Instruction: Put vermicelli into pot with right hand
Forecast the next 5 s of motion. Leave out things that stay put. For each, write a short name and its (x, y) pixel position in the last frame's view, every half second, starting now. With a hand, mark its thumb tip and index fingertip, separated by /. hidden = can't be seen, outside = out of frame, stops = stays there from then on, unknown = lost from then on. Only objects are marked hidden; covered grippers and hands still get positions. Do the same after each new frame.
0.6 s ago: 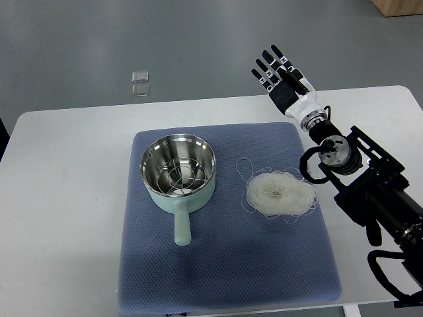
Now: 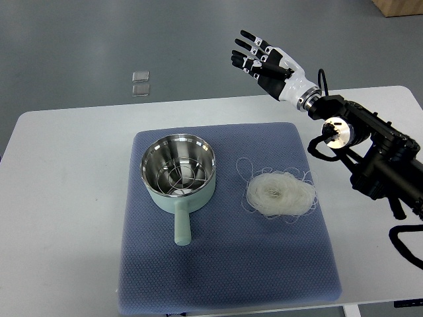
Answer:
white vermicelli bundle: (280, 193) (280, 193) (280, 193) (280, 194) (280, 194) (262, 160) (239, 118) (205, 106) (172, 150) (176, 163) (176, 172)
right robot hand: (235, 63)/(233, 53) (264, 118)/(245, 100) (293, 174)/(257, 146) (295, 195)/(259, 164) (291, 207)/(259, 175) (268, 172)/(241, 140) (241, 124)/(220, 94) (204, 109)/(187, 80) (168, 152)/(152, 129) (176, 163)/(154, 138) (190, 106)/(169, 77)

